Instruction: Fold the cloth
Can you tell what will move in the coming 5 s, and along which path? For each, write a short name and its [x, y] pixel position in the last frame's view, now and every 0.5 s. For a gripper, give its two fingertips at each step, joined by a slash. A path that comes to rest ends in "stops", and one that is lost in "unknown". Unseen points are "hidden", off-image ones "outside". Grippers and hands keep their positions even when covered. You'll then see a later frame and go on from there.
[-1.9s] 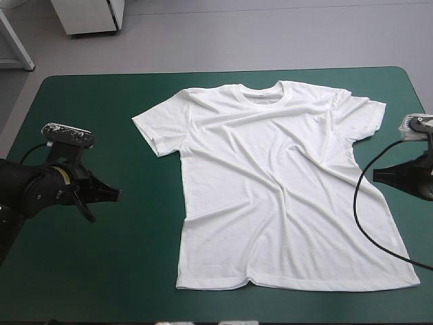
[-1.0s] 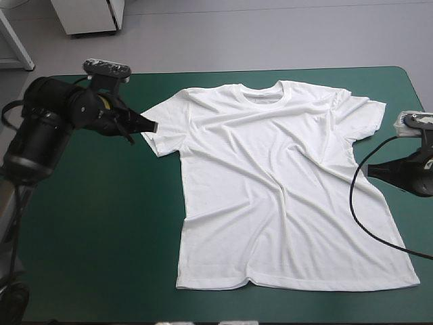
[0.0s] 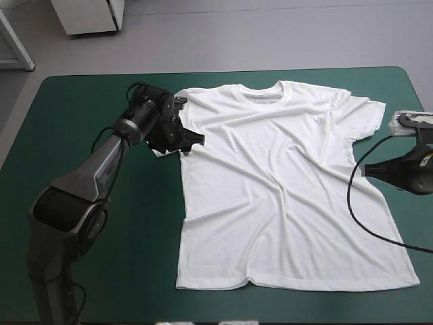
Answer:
white t-shirt: [279, 186] [279, 186] [279, 186] [279, 186] [279, 186] [278, 186] [275, 180] [265, 153] [256, 126] [252, 115] [248, 89]
left gripper: [186, 155]/[162, 153] [189, 168]/[171, 165] [187, 166]/[184, 165] [187, 166]/[184, 165] [187, 166]/[184, 165] [187, 160]/[185, 159] [187, 130]/[184, 129] [168, 90]/[165, 89] [141, 71]/[136, 70] [140, 62]/[136, 61] [144, 52]/[140, 52]
right gripper: [396, 188]/[401, 190] [392, 185]/[397, 186] [378, 171]/[388, 174] [354, 149]/[376, 153] [342, 159]/[361, 162] [344, 158]/[354, 158] [346, 129]/[350, 129] [363, 88]/[367, 88] [380, 72]/[385, 73] [372, 54]/[376, 55] [361, 43]/[365, 44]

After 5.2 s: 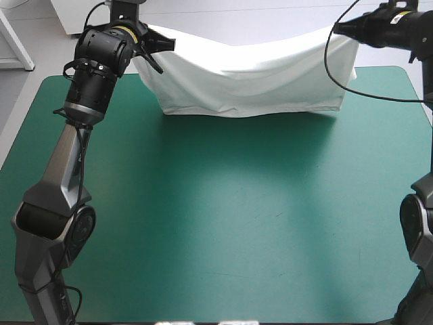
white t-shirt: [247, 76] [244, 117] [245, 137] [244, 170] [242, 204] stops
left gripper: [146, 49]/[142, 48] [160, 101]/[157, 100] [148, 162]/[144, 161] [135, 212]/[130, 211] [122, 261]/[116, 259] [119, 229]/[96, 227] [118, 221]/[92, 219] stops
right gripper: [356, 41]/[360, 41] [335, 98]/[340, 99] [336, 165]/[340, 166] [339, 216]/[344, 217] [341, 265]/[348, 266] [360, 219]/[382, 224] [360, 206]/[384, 212] [355, 215]/[375, 222] [352, 227]/[366, 230] [351, 226]/[355, 227] [329, 215]/[333, 216]

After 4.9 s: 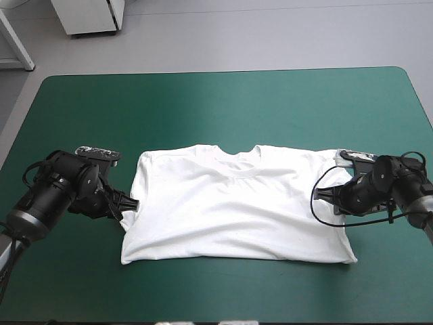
white t-shirt: [240, 204] [238, 204] [237, 204] [237, 204] [237, 204] [237, 204] [237, 204] [237, 204] [237, 204] [237, 203] [237, 182]
left gripper: [118, 220]/[92, 218] [118, 220]/[92, 218] [118, 220]/[92, 218] [117, 220]/[91, 219] [121, 247]/[95, 248] [132, 256]/[109, 259] [132, 257]/[125, 259] [131, 258]/[127, 259] [131, 258]/[127, 259] [130, 245]/[126, 245] [129, 201]/[125, 201]
right gripper: [335, 214]/[339, 215] [308, 219]/[312, 219] [312, 220]/[324, 221] [328, 228]/[349, 230] [344, 247]/[369, 253] [347, 253]/[371, 259] [353, 254]/[376, 259] [344, 264]/[364, 269] [339, 262]/[346, 264] [337, 249]/[341, 249] [342, 201]/[346, 201]

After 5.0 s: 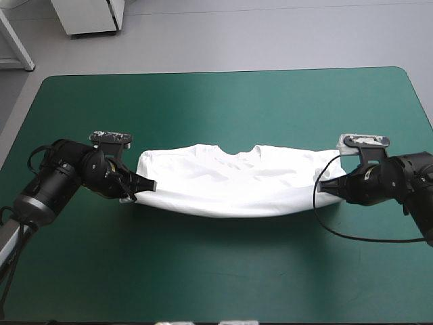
white t-shirt: [237, 181] [237, 170] [240, 168] [241, 168] [241, 167] [241, 167] [241, 167] [241, 167] [241, 167] [238, 167] [235, 165]
left gripper: [129, 198]/[125, 198] [139, 160]/[135, 160] [153, 147]/[149, 147] [160, 155]/[154, 155] [163, 146]/[145, 144] [206, 153]/[192, 149] [222, 169]/[214, 167] [231, 179]/[227, 177] stops
right gripper: [342, 198]/[346, 198] [334, 159]/[338, 159] [324, 152]/[328, 152] [320, 158]/[325, 158] [317, 147]/[335, 148] [329, 144]/[346, 146] [347, 159]/[362, 162] [352, 170]/[367, 175] [334, 174]/[355, 181] [320, 176]/[336, 179] [314, 168]/[323, 168]

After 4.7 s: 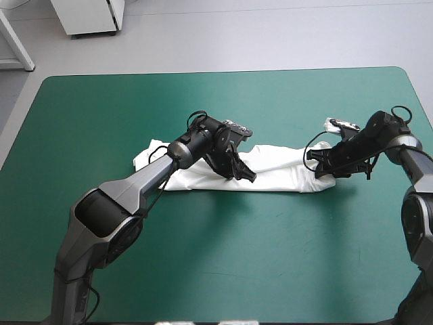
white t-shirt: [236, 167] [234, 163] [232, 159] [229, 152] [223, 151] [205, 155] [195, 163] [191, 167] stops
left gripper: [231, 179]/[227, 177] [231, 179]/[227, 177] [231, 179]/[227, 177] [231, 179]/[227, 177] [205, 181]/[201, 179] [162, 212]/[158, 210] [148, 228]/[144, 227] [142, 233]/[138, 232] stops
right gripper: [316, 177]/[327, 177] [313, 162]/[321, 163] [309, 146]/[314, 149] [305, 128]/[309, 131] [289, 129]/[293, 131] [235, 129]/[238, 132] [179, 146]/[183, 149] [168, 159]/[174, 160] [182, 147]/[197, 145] [238, 151]/[254, 148] [238, 173]/[255, 171]

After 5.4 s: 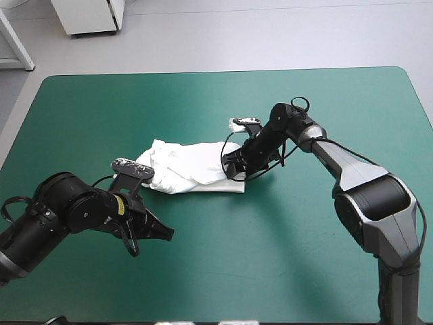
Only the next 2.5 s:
white t-shirt: [191, 167] [230, 167] [268, 168] [306, 169] [338, 174] [370, 178]
right gripper: [229, 177]/[241, 177] [270, 179]/[281, 179] [311, 181]/[321, 180] [349, 183]/[359, 181] [378, 185]/[393, 183] [407, 188]/[426, 185]

